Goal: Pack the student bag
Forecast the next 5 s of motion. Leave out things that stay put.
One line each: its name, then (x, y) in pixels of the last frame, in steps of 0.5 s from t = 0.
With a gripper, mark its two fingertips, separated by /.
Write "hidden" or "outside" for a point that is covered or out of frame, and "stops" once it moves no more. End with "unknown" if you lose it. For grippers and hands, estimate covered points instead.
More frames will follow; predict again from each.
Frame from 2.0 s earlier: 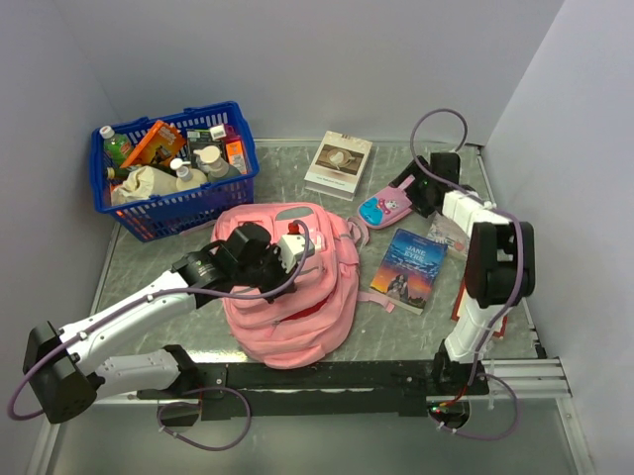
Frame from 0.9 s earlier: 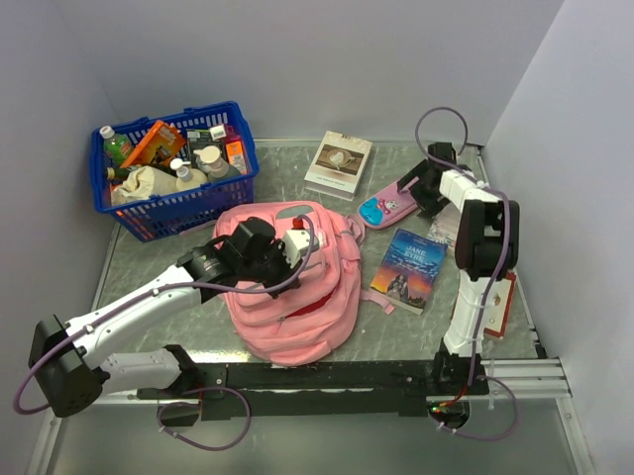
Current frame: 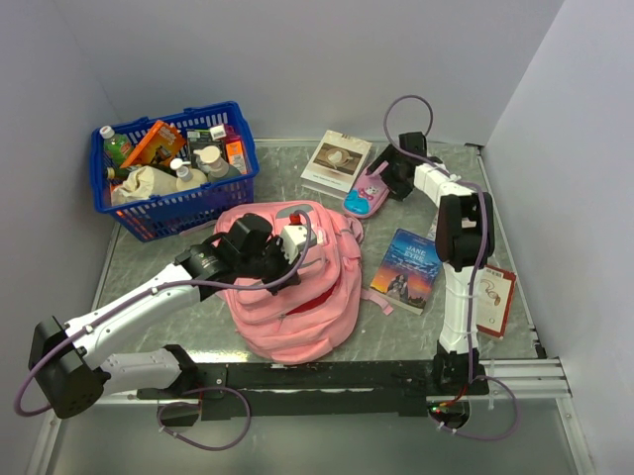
pink and blue pencil case: (368, 192) (360, 186) (352, 182) (357, 184) (363, 185) (366, 188) (368, 190) (360, 186) (365, 188) (375, 207) (363, 250)
white book with coffee cup cover: (336, 163) (332, 161) (326, 159) stops
robot's right gripper: (368, 175)/(387, 194) (363, 169)/(383, 187) (350, 162)/(372, 176) (339, 142)/(361, 154) (344, 161)/(367, 173) (364, 190)/(385, 207) (361, 185)/(379, 206) (362, 191)/(367, 198) (368, 196)/(373, 201) (385, 217)/(391, 222) (373, 267)/(379, 271)

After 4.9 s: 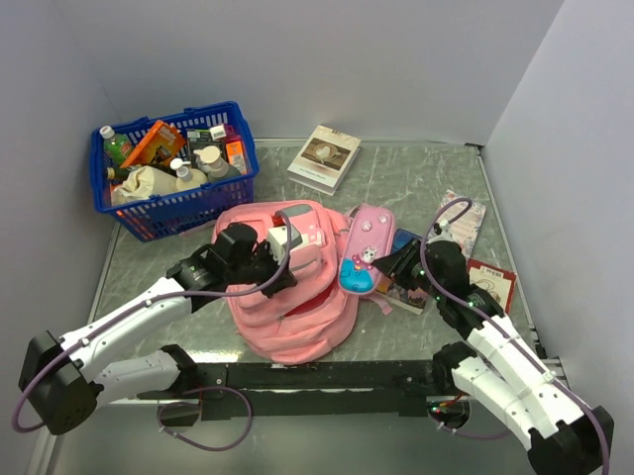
pink backpack: (288, 279) (291, 276) (294, 274) (294, 273) (294, 274) (294, 274) (295, 273) (295, 273) (298, 270) (304, 268) (304, 268)
pink and blue pencil case: (366, 249) (352, 254) (342, 257) (341, 261) (338, 265) (328, 266) hidden hidden hidden hidden hidden
robot's left gripper: (295, 281)/(295, 281) (298, 275)/(298, 275) (300, 271)/(300, 271) (300, 272)/(300, 272) (300, 273)/(300, 273) (301, 272)/(301, 272) (301, 273)/(301, 273) (302, 270)/(302, 270) (311, 262)/(311, 262) (319, 262)/(319, 262) (320, 262)/(320, 262)
robot's right gripper: (375, 262)/(380, 266) (364, 273)/(370, 278) (314, 269)/(333, 279) (336, 260)/(343, 261) (386, 246)/(387, 246) (358, 255)/(358, 255) (336, 273)/(337, 273) (347, 272)/(357, 271) (308, 318)/(328, 303) (308, 311)/(324, 301) (313, 305)/(314, 304)

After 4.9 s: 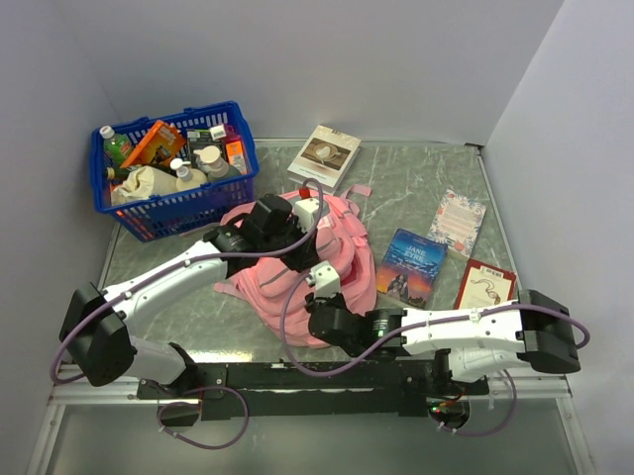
robot's left gripper: (320, 262)/(320, 262) (301, 254)/(314, 270) (304, 299)/(307, 315) (307, 308)/(310, 325) (312, 312)/(312, 312) (309, 304)/(309, 304) (306, 302)/(306, 302) (281, 310)/(281, 310) (256, 326)/(256, 326) (311, 294)/(311, 294) (341, 299)/(341, 299)
robot's right gripper: (312, 306)/(316, 303) (325, 311)/(325, 311) (325, 312)/(325, 312) (327, 313)/(327, 313) (328, 313)/(328, 313) (338, 299)/(338, 299) (349, 293)/(350, 292) (341, 290)/(342, 290) (358, 283)/(369, 280) (355, 274)/(369, 270) (369, 279)/(385, 278)

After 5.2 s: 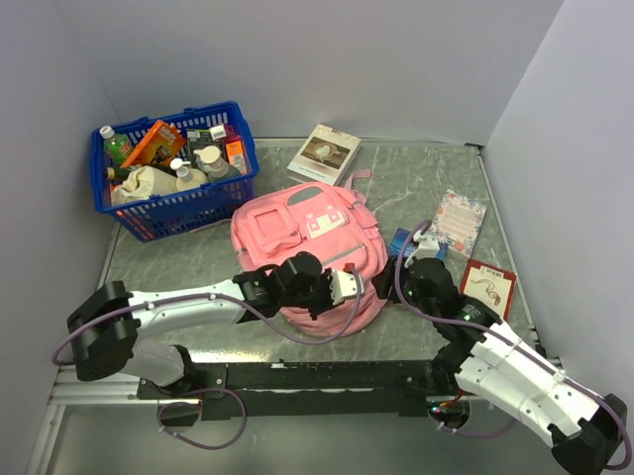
robot's left gripper: (343, 303)/(343, 303) (342, 299)/(342, 299) (339, 297)/(341, 313) (335, 298)/(335, 299) (334, 290)/(334, 290) (330, 288)/(330, 288) stops
robot's right gripper: (373, 279)/(390, 279) (371, 283)/(386, 283) (363, 286)/(377, 287) (357, 289)/(373, 290) (355, 285)/(372, 286) (350, 276)/(366, 277) (344, 281)/(359, 284) (354, 280)/(368, 284) (352, 282)/(367, 284) (346, 283)/(362, 285) (362, 286)/(377, 289)

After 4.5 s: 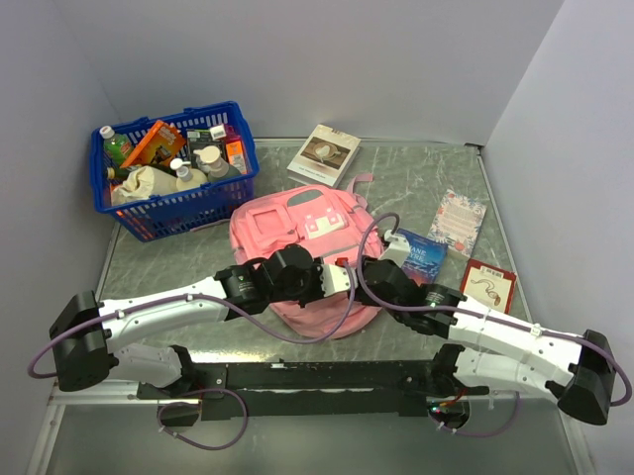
pink backpack: (308, 260) (308, 260) (308, 260) (309, 261) (304, 268) (294, 281) (291, 278) stops
robot's left gripper: (329, 284)/(329, 284) (330, 283)/(330, 283) (330, 283)/(330, 283) (330, 283)/(330, 283) (324, 288)/(324, 288) (272, 311)/(272, 311) (270, 308)/(268, 316) (332, 300)/(332, 325) (344, 302)/(345, 303) (333, 303)/(333, 303) (331, 305)/(333, 324)
robot's right gripper: (347, 282)/(362, 284) (362, 286)/(378, 288) (357, 281)/(369, 281) (359, 285)/(362, 285) (363, 290)/(365, 290) (350, 298)/(351, 297) (353, 286)/(354, 286) (349, 291)/(350, 291) stops

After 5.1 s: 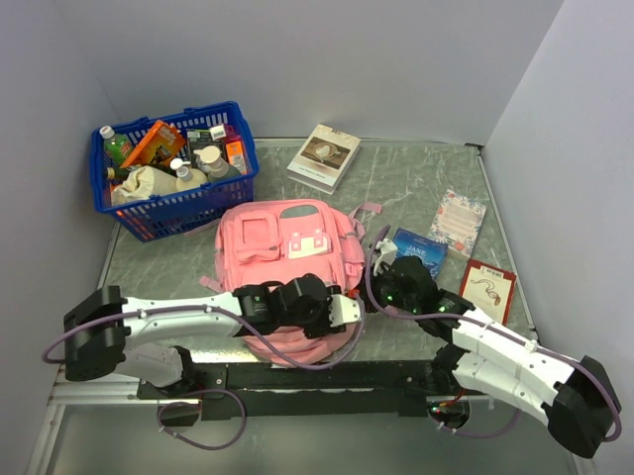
pink backpack: (289, 279) (287, 281) (285, 284) (283, 285) (283, 281) (281, 279) (280, 280) (280, 281) (284, 283) (291, 283) (302, 264)
robot's left gripper: (332, 307)/(334, 326) (333, 312)/(333, 312) (320, 315)/(320, 315) (314, 317)/(314, 317) (305, 294)/(305, 294) (286, 282)/(286, 282) (286, 282)/(286, 282) (285, 281)/(285, 281) (292, 299)/(292, 299) (300, 313)/(300, 313) (302, 292)/(302, 292)
robot's right gripper: (347, 295)/(348, 295) (349, 296)/(349, 296) (344, 289)/(345, 288) (341, 268)/(342, 267) (356, 267)/(375, 263) (351, 287)/(365, 282) (337, 287)/(351, 279) (346, 278)/(346, 278) (351, 298)/(351, 298) (356, 313)/(356, 313) (344, 330)/(358, 320)

